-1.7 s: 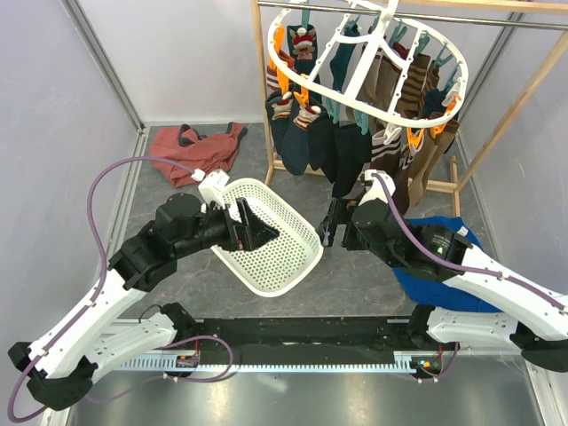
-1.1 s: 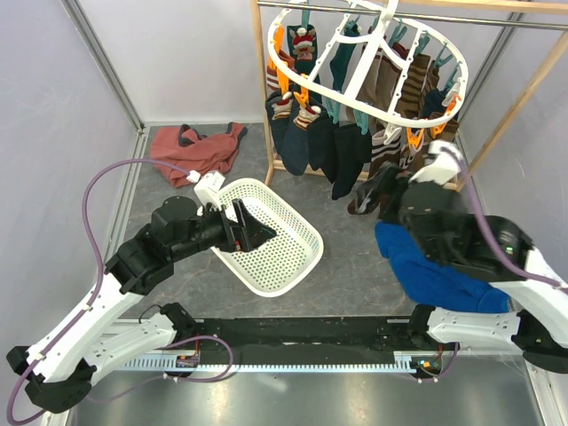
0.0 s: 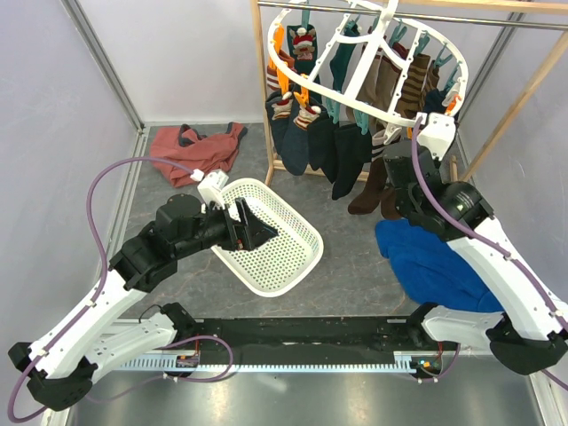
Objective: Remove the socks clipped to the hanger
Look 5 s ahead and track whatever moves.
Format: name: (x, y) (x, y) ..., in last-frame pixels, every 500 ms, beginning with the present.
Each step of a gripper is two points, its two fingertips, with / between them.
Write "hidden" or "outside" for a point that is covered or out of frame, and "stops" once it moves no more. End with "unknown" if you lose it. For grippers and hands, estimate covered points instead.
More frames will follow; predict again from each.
brown sock with striped cuff: (399, 180) (381, 185) (367, 189) (361, 193) stops
brown sock with striped cuff: (377, 173) (366, 171) (357, 169) stops
plain dark navy sock: (351, 158) (342, 155) (335, 151) stops
plain dark navy sock: (324, 146) (316, 143) (307, 138) stops
robot's left gripper: (254, 229)/(275, 230) (274, 201)/(293, 208) (324, 194)/(342, 208) (348, 206)/(351, 208) (349, 206)/(349, 206) stops
robot's right gripper: (402, 165)/(417, 168) (387, 169)/(387, 169) (368, 174)/(368, 174) (362, 175)/(362, 175) (367, 160)/(387, 168) (393, 137)/(420, 150) (386, 132)/(413, 143) (383, 132)/(409, 141) (375, 132)/(402, 139) (378, 139)/(402, 144) (381, 139)/(400, 143)

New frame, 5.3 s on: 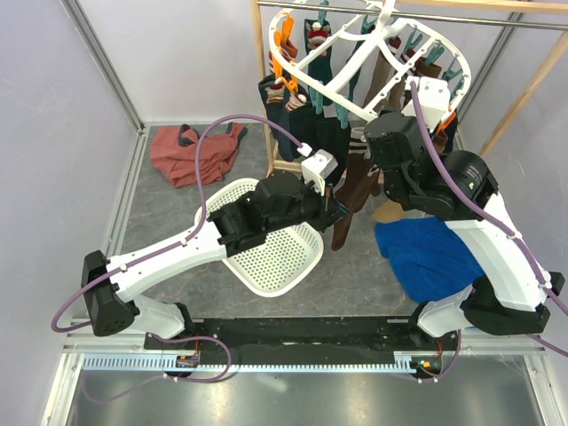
brown sock with striped cuff: (359, 194) (358, 192) (356, 196) (330, 234) (260, 219) (256, 254) stops
brown sock with striped cuff: (359, 169) (356, 165) (354, 165) (358, 173) (359, 177) (362, 181) (354, 177) (356, 179) (352, 177) (346, 180) (343, 179)
plain dark navy sock: (334, 151) (331, 149) (326, 145) (330, 154) (328, 156) (332, 162) (329, 157) stops
robot's left gripper: (348, 210)/(348, 210) (348, 212)/(348, 212) (347, 211)/(347, 211) (326, 221)/(326, 221) (256, 213)/(256, 213) (267, 217)/(284, 216) (325, 191)/(339, 201) (333, 182)/(348, 194) (347, 189)/(347, 189) (337, 185)/(337, 185) (332, 186)/(332, 186)
robot's right gripper: (379, 137)/(404, 142) (380, 133)/(399, 136) (390, 135)/(392, 135) (393, 137)/(394, 137) (395, 143)/(396, 143) (396, 145)/(398, 145) (390, 144)/(393, 145) (386, 144)/(390, 145) (379, 142)/(395, 147) (379, 128)/(403, 139) (358, 131)/(382, 140)

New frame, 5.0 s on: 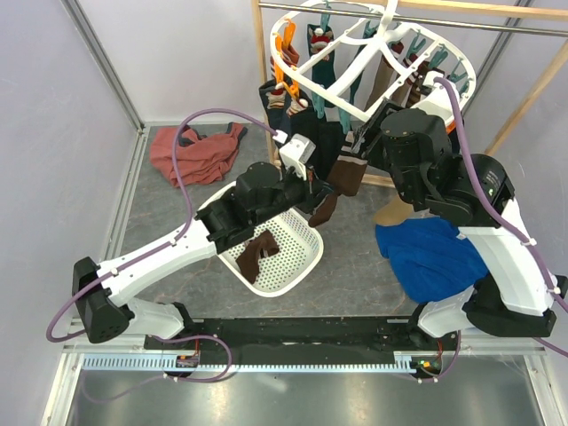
brown sock with striped cuff: (343, 178) (344, 179) (348, 179) (351, 181) (355, 187) (358, 190) (361, 192) (359, 193) (349, 200) (344, 202) (342, 202)
robot's left gripper: (332, 186)/(332, 186) (333, 194)/(333, 194) (335, 197)/(335, 197) (337, 198)/(337, 198) (346, 210)/(346, 210) (352, 202)/(352, 202) (359, 202)/(359, 202) (352, 195)/(352, 195) (342, 194)/(342, 194) (336, 203)/(336, 203) (336, 207)/(336, 207)
robot's right gripper: (358, 131)/(382, 140) (362, 127)/(385, 138) (360, 128)/(383, 139) (358, 131)/(380, 141) (359, 147)/(386, 156) (362, 181)/(386, 183) (355, 204)/(381, 197) (356, 198)/(381, 192) (343, 149)/(372, 154) (364, 125)/(389, 137) (350, 134)/(374, 144)

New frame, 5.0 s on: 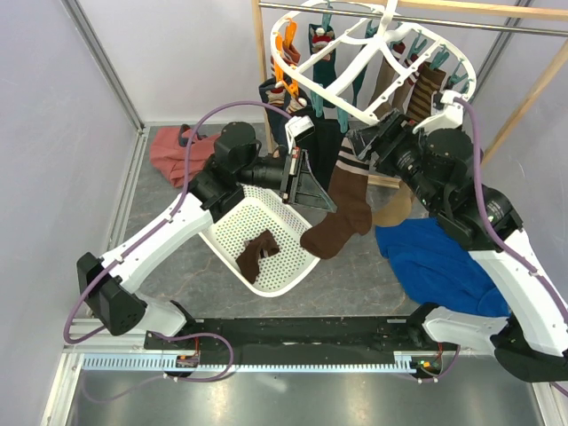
brown sock with striped cuff: (343, 202) (341, 195) (332, 179) (335, 174) (336, 177) (337, 185) (341, 189) (344, 188) (341, 191) (334, 198) (286, 224)
plain dark navy sock: (329, 154) (326, 152) (320, 149) (319, 148) (324, 150) (329, 153) (334, 154) (338, 154) (343, 156) (348, 158) (349, 160)
plain dark navy sock: (304, 141) (304, 140) (299, 137) (297, 135) (298, 137) (302, 139) (305, 141) (309, 143) (313, 144) (318, 147) (319, 147)
robot's left gripper: (336, 208)/(336, 208) (335, 195)/(335, 195) (317, 178)/(328, 177) (319, 180)/(338, 190) (331, 183)/(350, 192) (342, 188)/(342, 188) (343, 193)/(343, 193) (342, 193)/(342, 193) (342, 193)/(342, 193) (333, 198)/(333, 198) (271, 206)/(271, 206)
robot's right gripper: (351, 132)/(375, 142) (349, 144)/(363, 150) (350, 146)/(350, 146) (347, 140)/(348, 141) (345, 139)/(346, 139) (346, 138)/(354, 147) (358, 120)/(371, 133) (362, 121)/(379, 134) (371, 124)/(378, 129) (377, 127)/(378, 127) (380, 130)/(381, 131)

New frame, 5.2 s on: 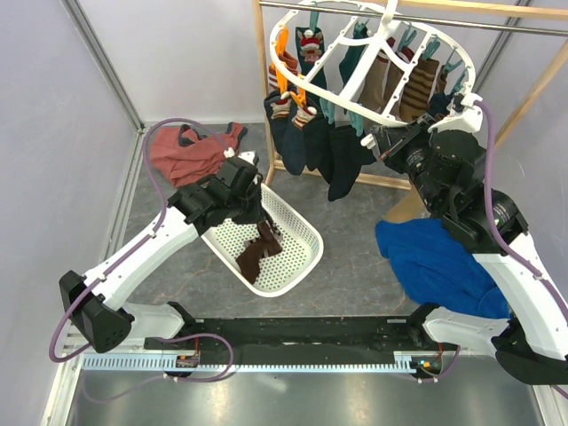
brown sock with striped cuff: (267, 233) (258, 247) stops
plain dark navy sock: (349, 161) (347, 161) (346, 160) (346, 159) (347, 161) (344, 165) (337, 167) (342, 169) (342, 172) stops
robot's left gripper: (263, 216)/(263, 216) (247, 206)/(264, 204) (305, 181)/(321, 186) (321, 180)/(338, 187) (327, 178)/(337, 182) (333, 189)/(333, 189) (334, 192)/(334, 192) (333, 197)/(333, 197) (335, 199)/(335, 199) (338, 200)/(338, 200) (339, 201)/(339, 201)
robot's right gripper: (380, 131)/(380, 131) (379, 131)/(380, 132) (375, 131)/(376, 132) (374, 131)/(375, 132) (374, 132)/(375, 133) (369, 133)/(380, 140) (382, 123)/(399, 135) (352, 113)/(372, 122) (342, 116)/(364, 123) stops

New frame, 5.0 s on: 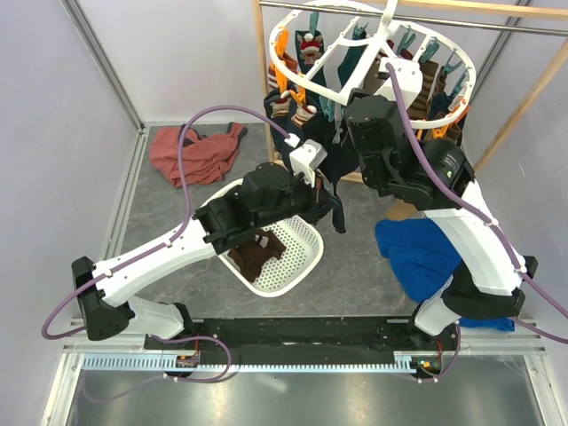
plain dark navy sock: (341, 176) (340, 178) (342, 184) (338, 215) (302, 208) (271, 250) (279, 257) stops
plain dark navy sock: (319, 146) (317, 146) (318, 146) (316, 145) (319, 147) (329, 151) (330, 152) (331, 151) (330, 149) (328, 153) (321, 162)
robot's left gripper: (339, 201)/(339, 201) (341, 203)/(341, 203) (341, 205)/(341, 205) (340, 205)/(340, 205) (302, 199)/(302, 199) (256, 234)/(270, 233) (284, 204)/(305, 209) (317, 176)/(336, 185) (329, 172)/(329, 172) (328, 171)/(328, 171) (331, 178)/(331, 178)
robot's right gripper: (345, 119)/(369, 124) (339, 122)/(362, 127) (341, 119)/(363, 123) (354, 120)/(354, 120) (358, 124)/(358, 124) (366, 127)/(366, 127) (367, 128)/(367, 128) (366, 126)/(366, 127) (357, 127)/(366, 130) (354, 127)/(374, 133) (330, 116)/(356, 122)

